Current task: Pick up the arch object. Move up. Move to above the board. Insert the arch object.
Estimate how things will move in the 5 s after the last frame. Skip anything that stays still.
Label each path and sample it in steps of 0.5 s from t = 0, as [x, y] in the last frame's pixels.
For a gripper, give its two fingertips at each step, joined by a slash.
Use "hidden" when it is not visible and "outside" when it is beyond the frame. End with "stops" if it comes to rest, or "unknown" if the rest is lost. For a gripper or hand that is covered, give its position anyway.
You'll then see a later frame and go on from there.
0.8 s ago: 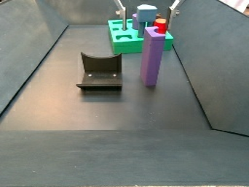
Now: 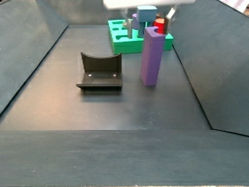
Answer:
purple arch block: [152, 57] [149, 56] [146, 55] [148, 55] [149, 42] [157, 23] [166, 4] [164, 1] hidden hidden hidden
gripper: [132, 37]/[162, 34] [135, 49]/[153, 47] [135, 47]/[149, 45] [137, 47]/[150, 46] [138, 32]/[153, 31] [146, 6]/[162, 7] outside outside outside outside outside

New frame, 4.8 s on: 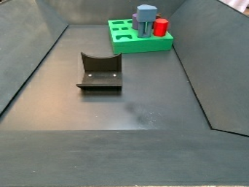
purple arch block: hidden hidden [126, 0] [127, 0] [128, 1] [129, 2] [123, 2] [119, 4] [123, 14] [124, 15] [124, 16]
gripper: outside outside outside outside outside outside outside outside [122, 1]/[123, 3] [123, 3]/[124, 6] [121, 5]/[122, 8]

